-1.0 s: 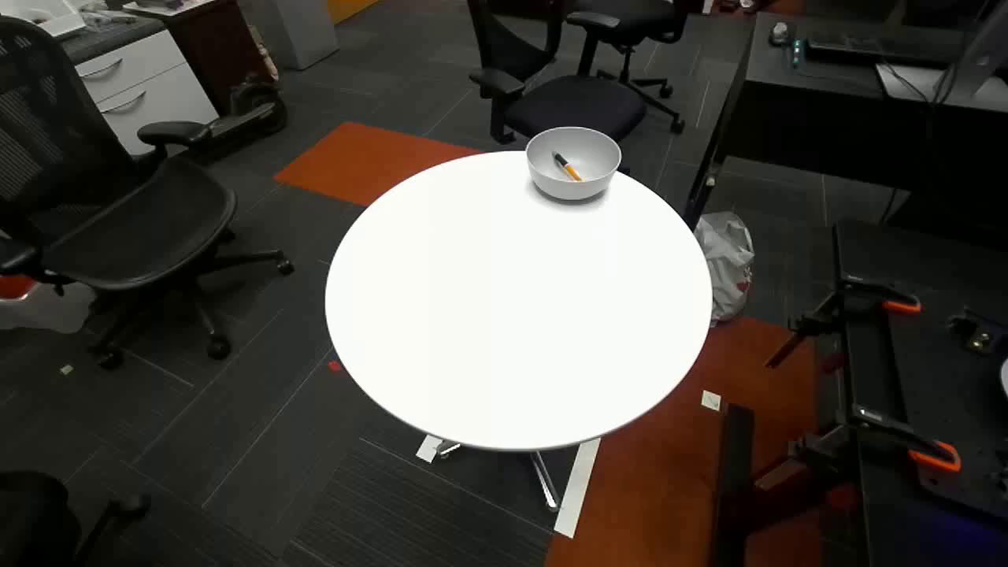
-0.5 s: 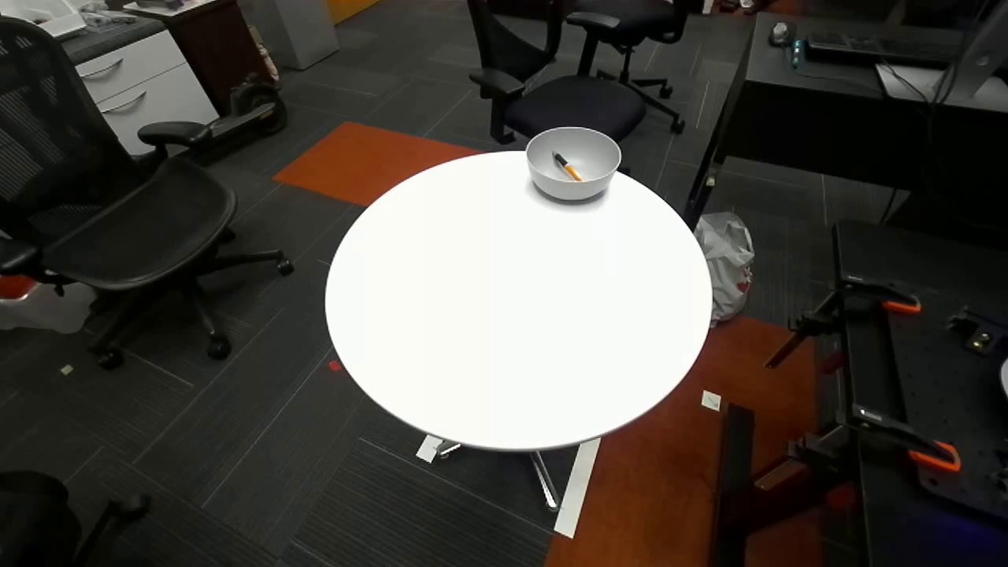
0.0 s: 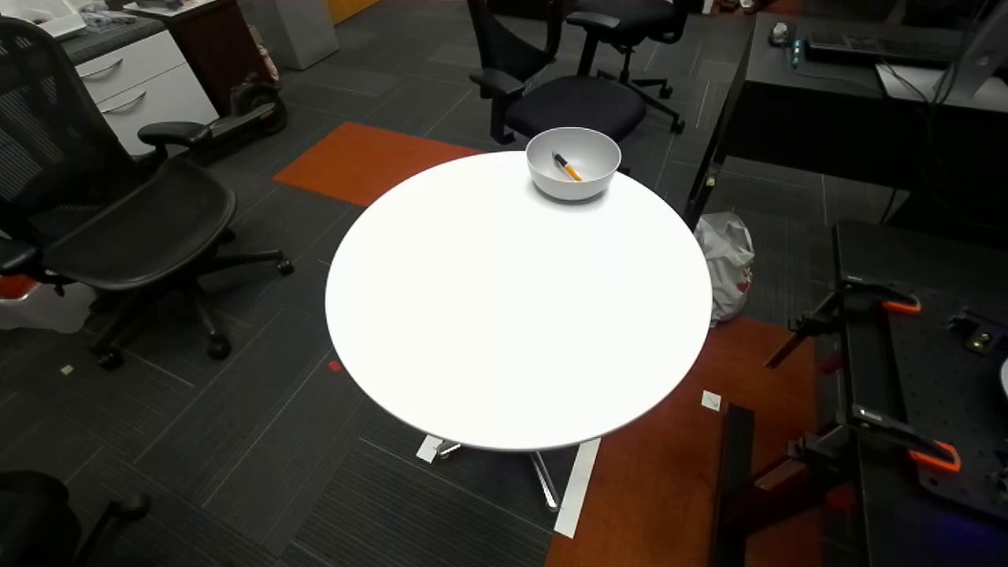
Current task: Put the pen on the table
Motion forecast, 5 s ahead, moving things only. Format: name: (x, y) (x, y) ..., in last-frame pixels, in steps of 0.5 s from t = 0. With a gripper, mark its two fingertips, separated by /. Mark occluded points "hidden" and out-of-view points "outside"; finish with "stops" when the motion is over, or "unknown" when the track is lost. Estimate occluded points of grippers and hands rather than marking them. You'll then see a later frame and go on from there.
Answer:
orange and black pen: (570, 170) (570, 170) (570, 170) (570, 170) (570, 170) (570, 170) (570, 170) (570, 170) (573, 169) (578, 140) (588, 117)
gripper: outside outside/(757, 13) (665, 32)/(646, 62) (615, 78)/(585, 100) (585, 110)/(553, 130) (578, 133)/(545, 153) (583, 150)/(551, 170) (576, 168)/(558, 179) (569, 170)/(564, 173) (564, 129)/(558, 132) (570, 107)/(565, 111)

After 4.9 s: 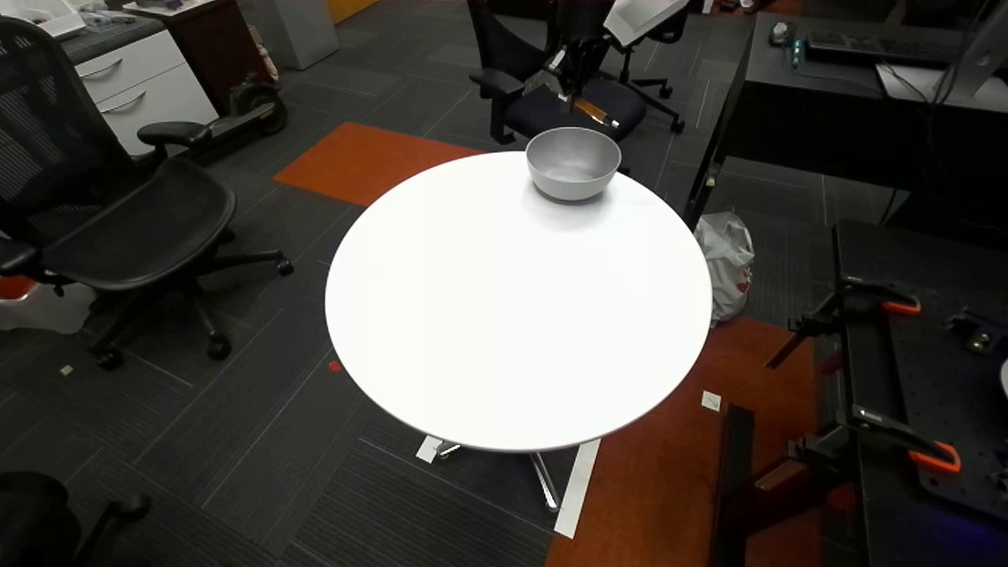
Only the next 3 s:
orange and black pen: (589, 110) (583, 164) (609, 228) (625, 246) (621, 253) (617, 260) (614, 265)
gripper: (571, 105)/(566, 109) (561, 165)/(558, 171) (592, 232)/(591, 239) (609, 246)/(608, 253) (602, 246)/(600, 258) (595, 222)/(589, 259) (593, 216)/(586, 258)

